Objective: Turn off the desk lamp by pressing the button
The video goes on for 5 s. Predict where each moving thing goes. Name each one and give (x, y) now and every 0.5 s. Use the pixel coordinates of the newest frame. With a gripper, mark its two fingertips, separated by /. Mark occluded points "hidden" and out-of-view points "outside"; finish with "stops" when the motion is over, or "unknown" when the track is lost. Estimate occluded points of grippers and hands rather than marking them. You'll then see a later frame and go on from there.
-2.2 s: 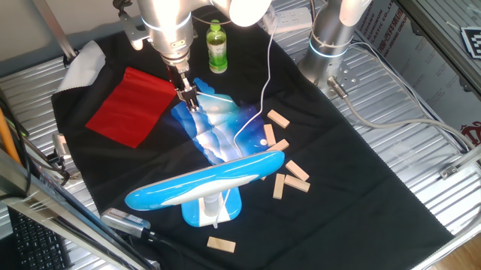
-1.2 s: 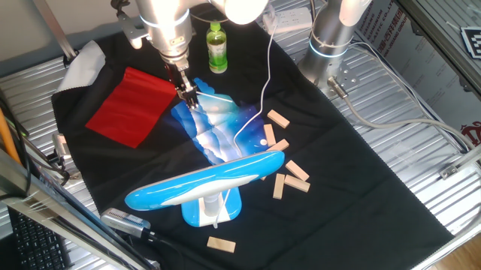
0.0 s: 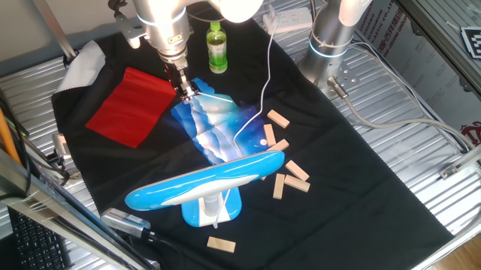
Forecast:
gripper: (186, 102)/(186, 102) (188, 105)/(188, 105) (191, 113)/(191, 113) (193, 119)/(193, 119) (193, 125)/(193, 125) (194, 132)/(194, 132) (193, 135)/(193, 135) (193, 142)/(193, 142) (192, 147)/(192, 147) stops

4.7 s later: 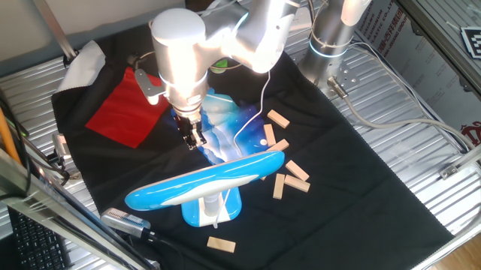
gripper: (192, 147)/(192, 147) (192, 147)/(192, 147) (192, 147)/(192, 147) (192, 147)/(192, 147) (192, 147)/(192, 147) (190, 153)/(190, 153) (191, 159)/(191, 159) (198, 165)/(198, 165) (201, 170)/(201, 170) (203, 175)/(203, 175) (203, 177)/(203, 177)

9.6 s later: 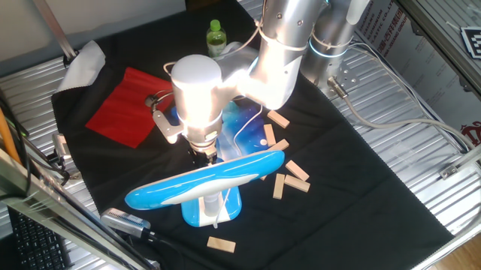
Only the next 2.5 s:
gripper: (207, 179)/(207, 179) (206, 179)/(206, 179) (207, 179)/(207, 179) (207, 179)/(207, 179) (205, 176)/(205, 176) (197, 169)/(197, 169)

